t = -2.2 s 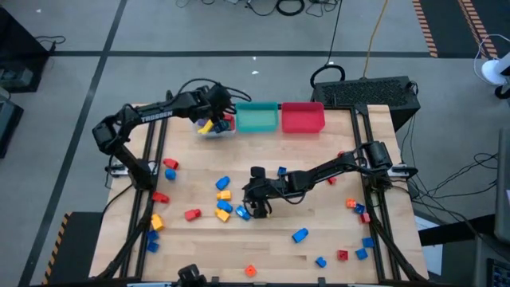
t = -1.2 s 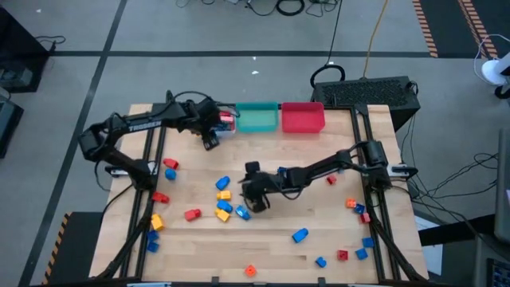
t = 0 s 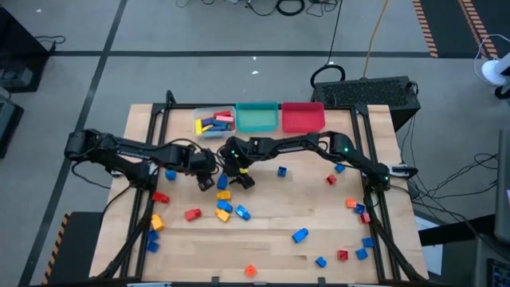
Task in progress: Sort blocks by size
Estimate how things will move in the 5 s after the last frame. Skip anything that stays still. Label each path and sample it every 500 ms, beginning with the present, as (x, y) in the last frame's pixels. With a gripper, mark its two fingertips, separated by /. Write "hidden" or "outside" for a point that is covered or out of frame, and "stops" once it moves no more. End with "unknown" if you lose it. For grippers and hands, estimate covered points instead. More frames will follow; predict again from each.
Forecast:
blue pegged block: (222, 182) hidden hidden hidden hidden (226, 179) (234, 163) hidden hidden hidden hidden
robot's left gripper: (205, 165)/(210, 173) (211, 177)/(215, 186) (212, 183)/(216, 192) (217, 177)/(219, 186) (220, 174)/(221, 184) (217, 171)/(219, 180) (214, 169)/(218, 178) stops
robot's right gripper: (229, 183)/(223, 174) (234, 188)/(229, 180) (229, 185)/(223, 175) (229, 189)/(222, 179) (229, 190)/(223, 180) (228, 185)/(227, 181) (239, 165)/(239, 161) (250, 127)/(251, 123) (258, 116)/(260, 110) (258, 120)/(261, 111) (264, 138)/(266, 128)

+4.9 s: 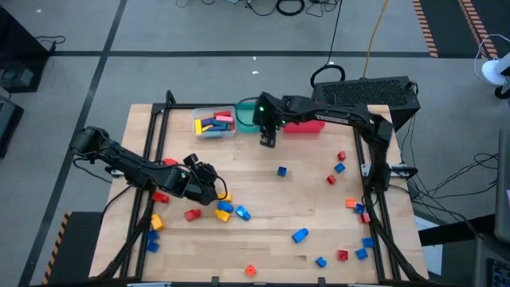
blue pegged block: (243, 212) (243, 212) (243, 212) (243, 212) (243, 212) (243, 212) (243, 212) (243, 211) (242, 200) (247, 161) hidden
robot's left gripper: (212, 167)/(217, 176) (225, 165)/(229, 175) (236, 160)/(239, 170) (244, 165)/(246, 175) (247, 170)/(249, 180) (241, 178)/(242, 188) (233, 201)/(232, 212) (231, 200)/(230, 211) (228, 194)/(228, 205) stops
robot's right gripper: (262, 133)/(264, 124) (277, 156)/(280, 147) (285, 177)/(288, 169) (276, 192)/(278, 182) (281, 179)/(285, 167) (263, 201)/(264, 186) (245, 220)/(247, 204) (240, 217)/(243, 203) (243, 206)/(244, 200) (249, 170)/(250, 164) (256, 122)/(258, 117)

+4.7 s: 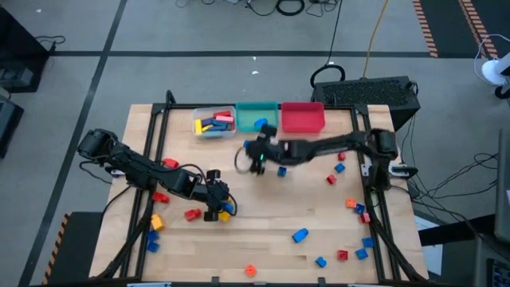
blue pegged block: (249, 146) hidden hidden hidden (267, 117) stops
yellow pegged block: (226, 200) (226, 200) (226, 200) (226, 200) (226, 200) (226, 200) (225, 200) (225, 199) (228, 194) (229, 191) (247, 123)
robot's left gripper: (227, 193)/(227, 203) (227, 194)/(226, 204) (226, 194)/(226, 205) (226, 194)/(225, 204) (226, 194)/(225, 205) (225, 194)/(225, 205) (224, 192)/(224, 202) (225, 190)/(225, 202) (226, 189)/(226, 201) (232, 174)/(233, 180) (246, 129)/(248, 136)
robot's right gripper: (250, 148)/(252, 142) (257, 120)/(260, 115) (258, 118)/(264, 110) (254, 125)/(259, 116) (251, 152)/(253, 143) (261, 167)/(263, 157) (266, 182)/(268, 172) (265, 185)/(266, 175) (264, 185)/(265, 174) (264, 190)/(265, 179) (265, 190)/(266, 178)

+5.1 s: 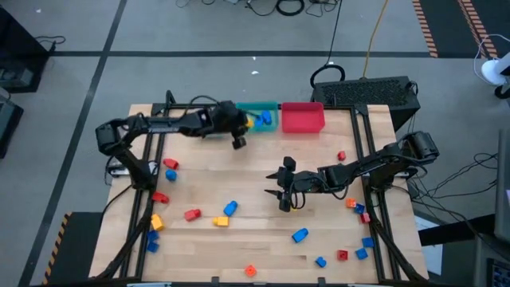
robot's left gripper: (246, 121)/(248, 127) (251, 113)/(254, 119) (249, 109)/(254, 118) (245, 117)/(250, 128) (236, 153)/(241, 165) (234, 182)/(241, 193) (230, 203)/(238, 213) (227, 204)/(236, 214) (229, 203)/(235, 211) (234, 195)/(238, 201) (236, 158)/(239, 165)

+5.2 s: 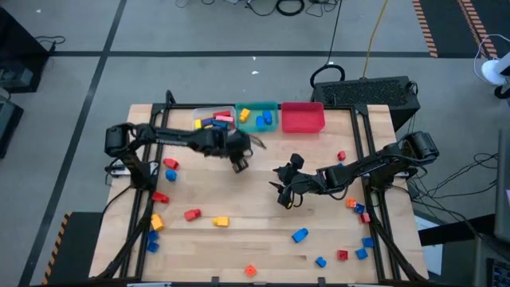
red pegged block: (171, 163) (171, 163) (171, 163) (171, 163) (171, 163) (171, 163) hidden hidden hidden hidden (186, 166)
robot's left gripper: (237, 146)/(241, 153) (243, 116)/(247, 121) (242, 110)/(246, 115) (237, 113)/(242, 119) (211, 134)/(215, 141) (190, 149)/(196, 156) (170, 158)/(182, 165) (170, 156)/(185, 164) (165, 159)/(177, 167) (174, 162)/(184, 168) (202, 156)/(210, 164)

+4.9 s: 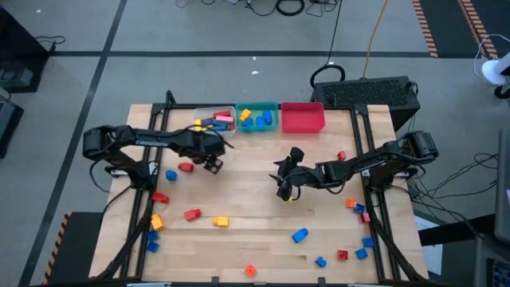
red pegged block: (186, 167) (185, 166) hidden hidden hidden hidden hidden (251, 110) (252, 111) stops
robot's left gripper: (199, 156)/(209, 163) (191, 159)/(191, 171) (186, 158)/(185, 170) (188, 161)/(186, 173) (188, 163)/(187, 169) (216, 148)/(216, 155) (239, 114)/(242, 121) (249, 106)/(252, 112) (246, 109)/(251, 118) (225, 128)/(230, 139) (192, 146)/(199, 156)

